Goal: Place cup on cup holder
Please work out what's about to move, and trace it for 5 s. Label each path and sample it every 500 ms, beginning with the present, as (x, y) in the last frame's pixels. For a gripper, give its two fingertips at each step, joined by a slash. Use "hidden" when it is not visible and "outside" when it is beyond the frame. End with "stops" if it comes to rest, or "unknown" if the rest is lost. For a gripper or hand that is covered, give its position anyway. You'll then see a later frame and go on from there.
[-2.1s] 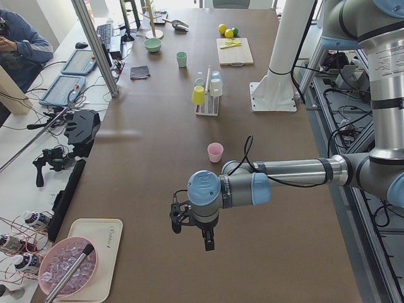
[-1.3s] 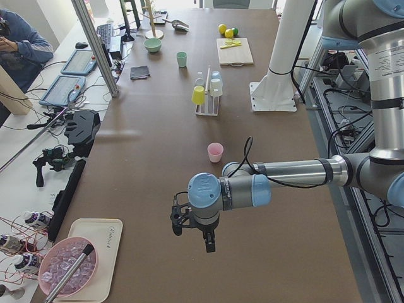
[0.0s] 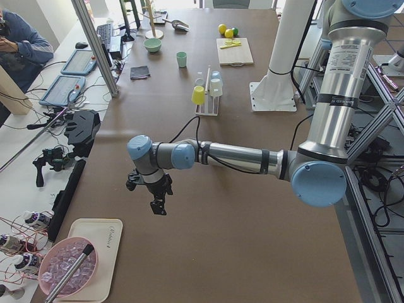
robot's left gripper: (165, 215)/(171, 196) (164, 200)/(169, 183) (160, 180)/(166, 165) (165, 172)/(171, 159) (168, 164)/(175, 152) (170, 159)/(178, 147) (176, 155)/(185, 144) (181, 151)/(191, 141) (189, 152)/(200, 141) (195, 151)/(205, 140) (199, 151)/(210, 140)
robot's right gripper: (194, 5)/outside (194, 6)/(196, 0) (190, 9)/(192, 4) (184, 15)/(185, 9) (182, 26)/(180, 20) (177, 34)/(175, 28) (167, 40)/(166, 34) (159, 45)/(158, 38) (156, 50)/(155, 43) (156, 55)/(155, 48) (162, 61)/(161, 54)

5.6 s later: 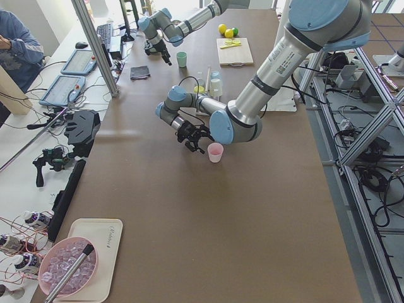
pink cup: (215, 152) (215, 152) (215, 152) (215, 152) (215, 152) (207, 149) (196, 146) (181, 133) (175, 118) (180, 102) (185, 87)
green cup: (182, 59) (182, 59) (182, 59) (182, 59) (182, 59) (182, 59) (182, 59) (182, 59) (180, 57) (174, 53) (168, 49)
robot's left gripper: (205, 153)/(215, 142) (208, 154)/(217, 142) (211, 157)/(220, 145) (213, 159)/(222, 147) (214, 160)/(223, 148) (213, 158)/(220, 149) (194, 153)/(202, 144) (173, 141)/(183, 134) (163, 121)/(175, 118) (162, 103)/(175, 103) (172, 90)/(184, 91)
robot's right gripper: (170, 66)/(169, 59) (175, 65)/(172, 58) (177, 65)/(174, 58) (178, 65)/(175, 58) (180, 67)/(177, 60) (181, 67)/(179, 61) (182, 67)/(179, 61) (183, 67)/(180, 61) (184, 65)/(181, 61) (179, 61)/(177, 56) (170, 56)/(168, 52)

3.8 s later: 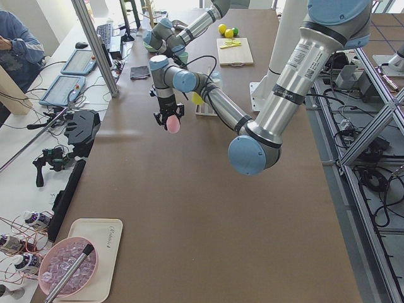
pink cup: (173, 124) (178, 109) (183, 94) (188, 79) (193, 74) (198, 70) (204, 70) (209, 73) (214, 76) (215, 79) (215, 81)
green cup: (182, 59) (176, 55) (171, 51) (165, 47) (159, 46) (153, 45) (155, 45) (161, 47) (168, 51) (179, 58) (187, 62)
robot's left gripper: (167, 129)/(178, 125) (162, 112)/(174, 110) (166, 95)/(179, 96) (179, 81)/(192, 83) (185, 70)/(197, 70) (188, 72)/(199, 70) (202, 77)/(212, 74) (206, 80)/(216, 75) (206, 83)/(217, 78) (209, 86)/(219, 81) (209, 87)/(219, 82)
robot's right gripper: (184, 66)/(182, 62) (181, 63)/(179, 58) (175, 58)/(173, 53) (165, 56)/(163, 52) (159, 56)/(157, 52) (148, 51)/(145, 47) (149, 49)/(146, 46) (153, 48)/(149, 47) (164, 52)/(159, 53) (179, 59)/(171, 61) (187, 62)/(178, 65)

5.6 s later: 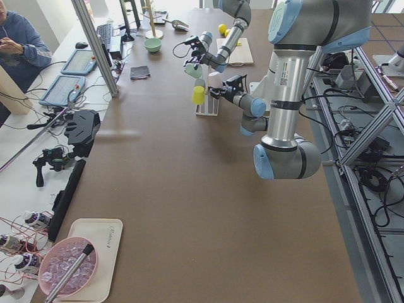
pink cup: (215, 81) (216, 88) (216, 94) stops
green cup: (193, 70) (196, 71) (198, 71) (196, 70) (197, 69) (198, 71) (199, 74) (201, 78) stops
robot's left gripper: (208, 87)/(218, 82) (208, 88)/(218, 83) (208, 88)/(218, 83) (207, 87)/(219, 81) (197, 83)/(209, 77) (171, 93)/(183, 88) (154, 123)/(167, 116) (154, 152)/(164, 139) (158, 188)/(160, 169) (165, 213)/(163, 193) (168, 221)/(169, 200)
robot's right gripper: (194, 70)/(185, 73) (198, 72)/(189, 75) (198, 71)/(189, 74) (195, 69)/(187, 72) (197, 69)/(188, 72) (198, 69)/(189, 72) (200, 67)/(188, 71) (189, 60)/(177, 63) (169, 51)/(160, 51) (158, 43)/(154, 40) (171, 30)/(169, 22)

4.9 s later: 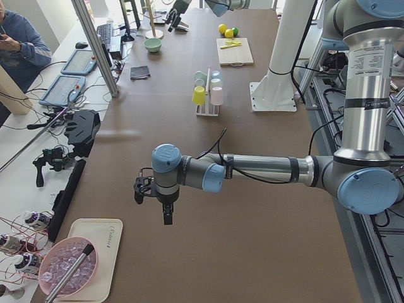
robot's left gripper: (168, 221)/(168, 200) (171, 217)/(173, 195) (181, 219)/(182, 197) (187, 214)/(187, 193) (196, 217)/(196, 195) (199, 219)/(200, 197) (202, 219)/(201, 197) (201, 215)/(201, 193) (201, 219)/(204, 197) (203, 222)/(206, 200) (204, 223)/(206, 200)
robot's right gripper: (168, 32)/(166, 25) (178, 21)/(175, 12) (184, 16)/(180, 7) (188, 11)/(188, 6) (189, 14)/(190, 10) (190, 15)/(191, 10) (190, 12)/(191, 8) stops

